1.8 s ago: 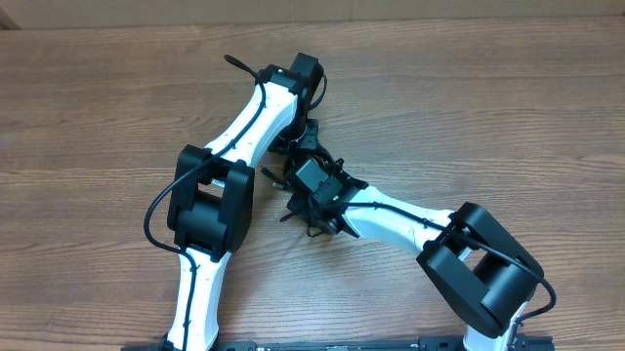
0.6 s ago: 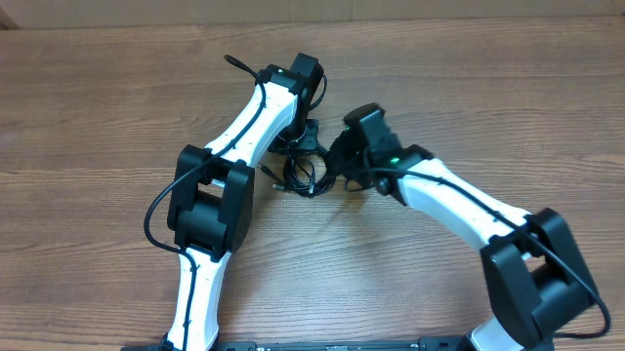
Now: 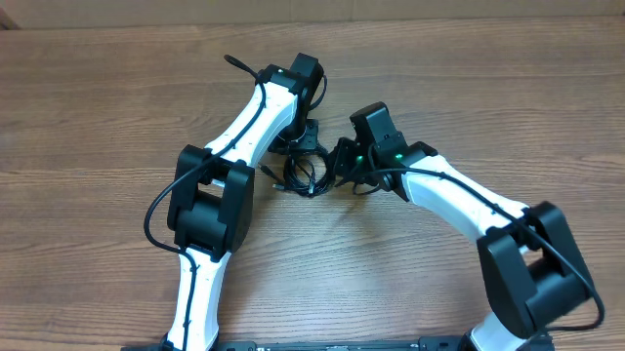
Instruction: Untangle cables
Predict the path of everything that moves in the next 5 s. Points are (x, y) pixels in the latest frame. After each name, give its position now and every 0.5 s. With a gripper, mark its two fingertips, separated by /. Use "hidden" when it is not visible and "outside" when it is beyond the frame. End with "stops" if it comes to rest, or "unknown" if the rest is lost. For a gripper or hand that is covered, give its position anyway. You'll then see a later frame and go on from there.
robot's left gripper: (294, 153)/(294, 153) (294, 153)/(294, 153) (294, 153)/(294, 153) (294, 153)/(294, 153) (294, 153)/(294, 153) (294, 153)/(294, 153) (301, 151)/(302, 151) (295, 152)/(296, 152) (299, 153)/(299, 153) (307, 154)/(308, 154) (306, 155)/(317, 156)
robot's right gripper: (328, 162)/(335, 165) (316, 171)/(323, 172) (312, 170)/(322, 171) (314, 172)/(332, 171) (317, 170)/(337, 163) (314, 170)/(332, 164) (374, 143)/(398, 143) (381, 129)/(401, 135) (335, 168)/(348, 172) (316, 188)/(328, 190) (319, 191)/(326, 193)

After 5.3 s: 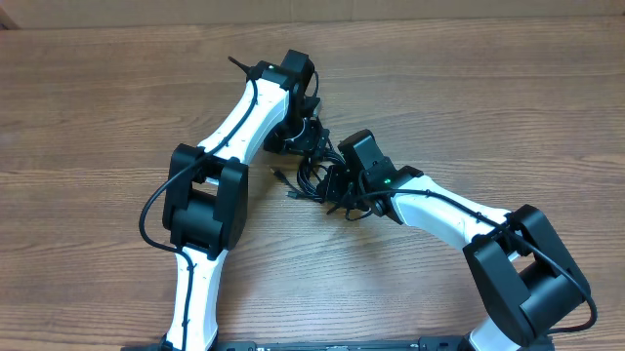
black cable bundle: (314, 173) (318, 166) (321, 162) (321, 161) (321, 161) (321, 161) (321, 161) (321, 162) (328, 160) (333, 163) (332, 164)
robot's left gripper: (287, 153)/(321, 158) (278, 153)/(279, 153) (295, 157)/(299, 157) (301, 156)/(308, 157) (306, 159)/(309, 159) (308, 158)/(310, 158) (309, 158)/(309, 158) (307, 157)/(308, 157) stops
robot's right gripper: (320, 191)/(325, 193) (324, 191)/(324, 191) (328, 182)/(328, 182) (329, 181)/(329, 181) (329, 181)/(329, 181) (325, 183)/(330, 185) (320, 188)/(320, 188) (335, 170)/(335, 170) (370, 150)/(370, 150) (402, 157)/(402, 157) (426, 173)/(433, 180)

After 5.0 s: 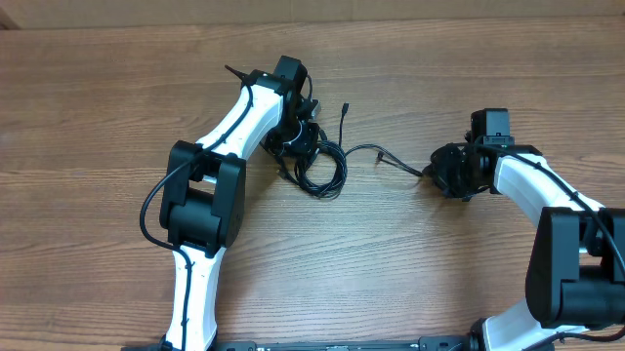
robot's left gripper: (304, 156)/(308, 156) (301, 157)/(318, 158) (299, 157)/(319, 159) (294, 157)/(314, 160) (282, 152)/(303, 156) (292, 159)/(302, 163) (297, 156)/(316, 161) (271, 149)/(299, 150) (227, 129)/(272, 124) (203, 134)/(247, 121) (205, 134)/(248, 121)
robot's right gripper: (426, 173)/(433, 180) (409, 170)/(430, 188) (387, 178)/(414, 196) (373, 155)/(405, 170) (357, 162)/(392, 175) (352, 162)/(386, 173) (335, 162)/(351, 165) (298, 171)/(317, 171) (278, 165)/(300, 160) (258, 181)/(281, 170) (266, 184)/(287, 175)

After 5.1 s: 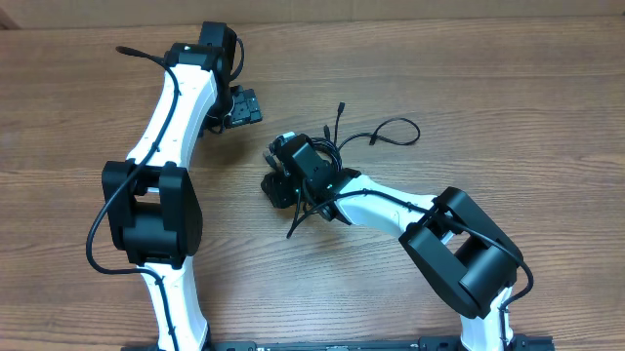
black cable bundle: (333, 160) (322, 173) (317, 171) (317, 173) (314, 177) (312, 178) (312, 178) (311, 176) (310, 172) (312, 164) (316, 157)
robot's left gripper: (205, 134)/(248, 121) (205, 134)/(248, 121) (205, 134)/(248, 121) (205, 134)/(248, 121) (205, 134)/(248, 121) (211, 137)/(252, 126) (262, 130)/(263, 130) (262, 131)/(274, 131) (260, 131)/(274, 131) (273, 132)/(284, 133) (279, 132)/(298, 135)
robot's right gripper: (266, 186)/(286, 178) (259, 220)/(273, 216) (252, 190)/(275, 183) (253, 197)/(277, 190) (250, 210)/(269, 206) (285, 186)/(298, 186) (333, 180)/(347, 183) (320, 190)/(333, 193) (326, 190)/(326, 190) (335, 175)/(335, 175) (333, 171)/(333, 171)

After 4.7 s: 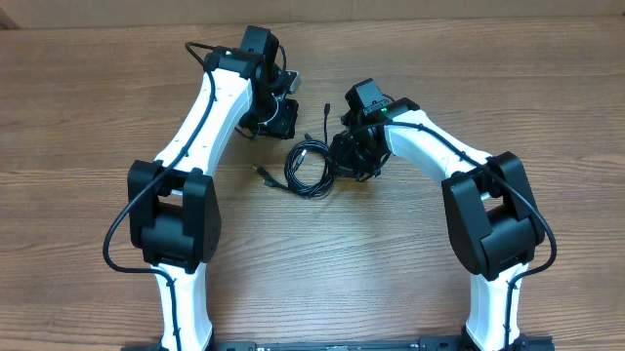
black cable bundle: (315, 159) (317, 155) (317, 149) (319, 149) (320, 148) (320, 148) (320, 148) (320, 148) (319, 148) (317, 146) (316, 139)
robot's left gripper: (281, 133)/(292, 134) (268, 130)/(308, 138) (267, 130)/(307, 138) (282, 134)/(290, 135) (285, 134)/(287, 134) (271, 130)/(276, 131) (225, 131)/(242, 128) (226, 132)/(245, 128) (225, 131)/(246, 128) (228, 132)/(252, 128) (241, 133)/(265, 130)
robot's right gripper: (334, 173)/(334, 173) (337, 173)/(337, 173) (338, 161)/(339, 161) (342, 159)/(343, 159) (336, 159)/(346, 159) (316, 150)/(329, 151) (287, 145)/(302, 144) (288, 151)/(303, 150) (288, 152)/(302, 152) (294, 155)/(294, 155) (303, 141)/(303, 141)

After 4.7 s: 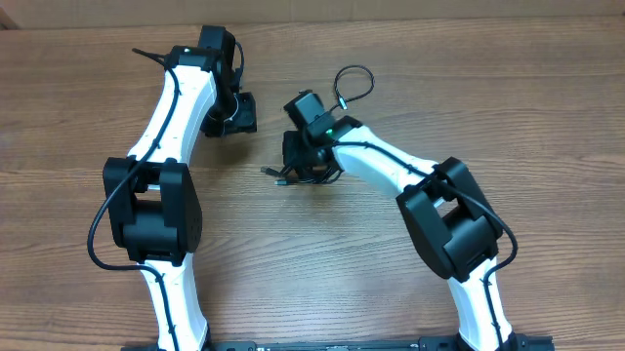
black cable bundle: (316, 145) (316, 135) (316, 125) (316, 121) (316, 122) (315, 123) (315, 123) (316, 124) (318, 129) (315, 132) (315, 133)
robot's left gripper: (228, 134)/(252, 130) (252, 131)/(278, 130) (260, 130)/(285, 130) (275, 133)/(296, 131) (270, 132)/(291, 125) (278, 131)/(297, 124) (283, 137)/(299, 128) (290, 135)/(293, 133) (290, 135)/(294, 133) (286, 136)/(297, 130) (281, 143)/(297, 134)
robot's right gripper: (294, 153)/(294, 153) (311, 133)/(311, 133) (309, 124)/(309, 124) (301, 117)/(301, 117) (301, 117)/(301, 117) (301, 117)/(301, 117) (301, 117)/(301, 117) (301, 117)/(301, 117) (299, 123)/(299, 123) stops

